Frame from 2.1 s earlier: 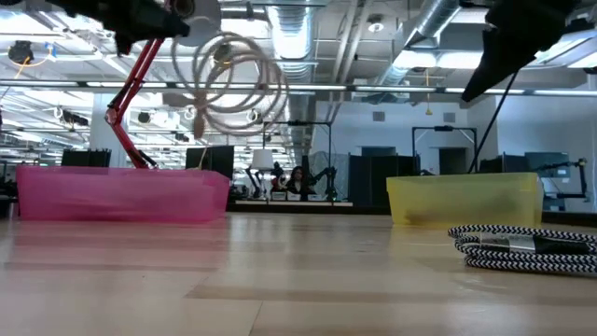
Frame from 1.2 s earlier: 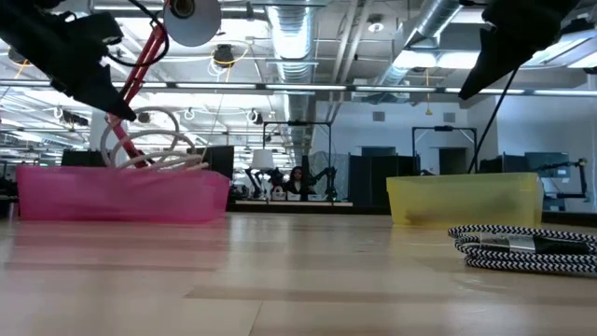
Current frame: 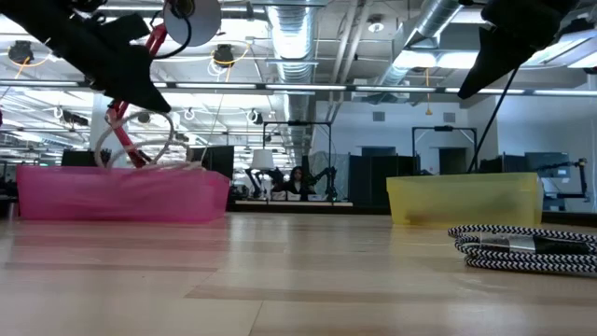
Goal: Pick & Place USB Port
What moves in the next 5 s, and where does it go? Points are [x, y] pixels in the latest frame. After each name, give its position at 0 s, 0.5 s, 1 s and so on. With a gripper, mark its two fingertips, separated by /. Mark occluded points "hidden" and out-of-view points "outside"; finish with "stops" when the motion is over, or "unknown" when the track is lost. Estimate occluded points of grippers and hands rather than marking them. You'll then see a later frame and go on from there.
thin white coiled USB cable: [147, 157] [146, 175] stops
black-and-white braided cable: [535, 249] [535, 249] [535, 249] [535, 249] [536, 249] [539, 250] [542, 249] [547, 244] [536, 207] [500, 123] [484, 119]
robot's left gripper: [159, 108]/[169, 110] [189, 88]/[194, 76] [206, 43]/[203, 28] [207, 33]/[205, 20] [205, 28]/[201, 15] [204, 29]/[201, 16] [203, 34]/[199, 21] stops
robot's right gripper: [461, 97]/[463, 96] [460, 96]/[462, 96] [461, 98]/[463, 98] [451, 90]/[449, 97] [544, 32]/[532, 78] outside outside outside outside [516, 102]/[516, 102] [489, 124]/[489, 124]

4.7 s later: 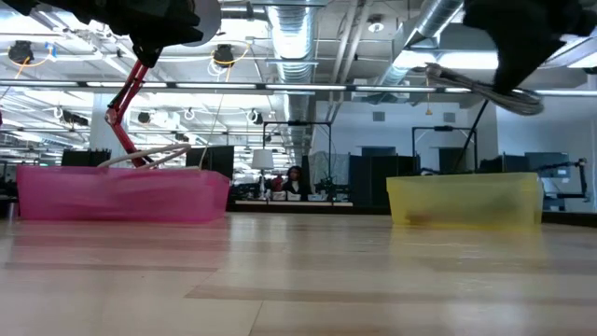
black-and-white braided cable: [485, 90] [483, 138] [471, 185] [465, 196] [460, 203] stops
robot's left gripper: [202, 36]/[199, 23] [202, 36]/[199, 23] [202, 36]/[199, 23] [202, 36]/[199, 23] [202, 36]/[199, 23] [199, 45]/[195, 34] [198, 47]/[194, 37] [197, 46]/[193, 34] [194, 40]/[189, 27] [158, 12]/[157, 11] [74, 3]/[73, 3]
robot's right gripper: [494, 103]/[494, 103] [496, 143]/[496, 143] [484, 190]/[484, 190] [483, 202]/[488, 201] [453, 174]/[460, 174] [434, 114]/[436, 114] [451, 38]/[450, 39] [436, 93]/[436, 94] [407, 50]/[406, 51] [406, 57]/[406, 58] [406, 56]/[405, 57]

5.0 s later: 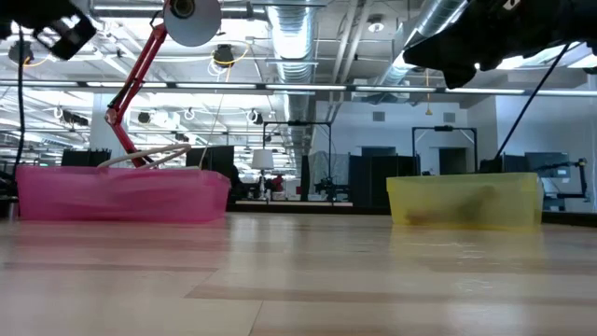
thick white coiled cable: hidden hidden hidden hidden hidden hidden hidden [77, 77] [175, 99] [177, 113] [167, 135]
robot's left gripper: [74, 3]/[73, 3] [7, 89]/[5, 88] [6, 141]/outside outside outside outside outside [89, 117]/[87, 114] [154, 95]/[155, 95] [154, 104]/[156, 104] [144, 135]/[146, 135]
robot's right gripper: [406, 56]/[405, 57] [404, 58]/[404, 58] [400, 70]/[400, 70] [400, 70]/[400, 70] [400, 70]/[400, 70] [400, 70]/[400, 70] [401, 74]/[401, 75] stops

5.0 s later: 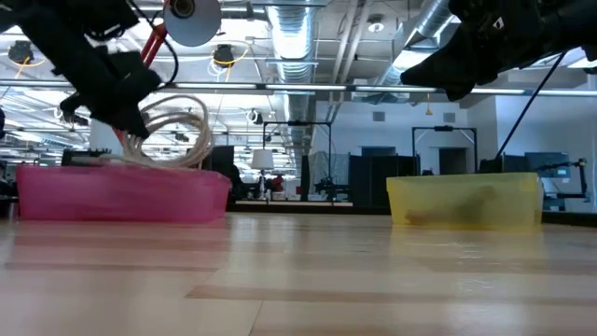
thick white coiled cable: [167, 135] [171, 144] [174, 153] [181, 153] stops
robot's left gripper: [144, 135]/[146, 135] [130, 156]/[136, 156] [153, 143]/[168, 139] [164, 129]/[173, 125] [164, 108]/[171, 98] [193, 60]/[191, 48] [199, 36]/[198, 35] [203, 1]/[203, 1] outside outside outside
robot's right gripper: [403, 78]/[402, 78] [403, 78]/[402, 78] [403, 78]/[402, 78] [403, 79]/[403, 79] [403, 79]/[403, 79] [400, 65]/[400, 66] [415, 24]/[415, 24] outside outside outside outside

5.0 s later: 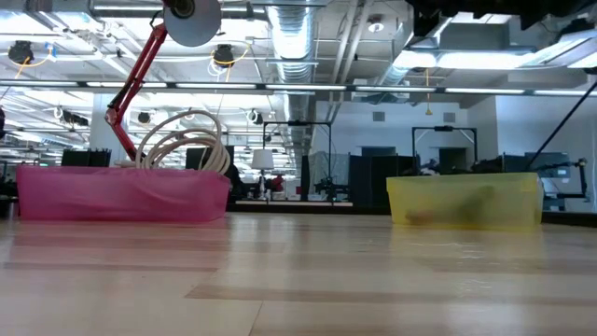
robot's left gripper: outside outside outside outside outside [140, 5]/[140, 4] [155, 66]/[154, 66] [155, 87]/[155, 87] stops
robot's right gripper: outside outside outside outside outside [482, 26]/[482, 26] [476, 68]/[476, 68] [474, 81]/[474, 81] [474, 81]/[474, 81] [470, 85]/[470, 85] [470, 85]/[470, 85]

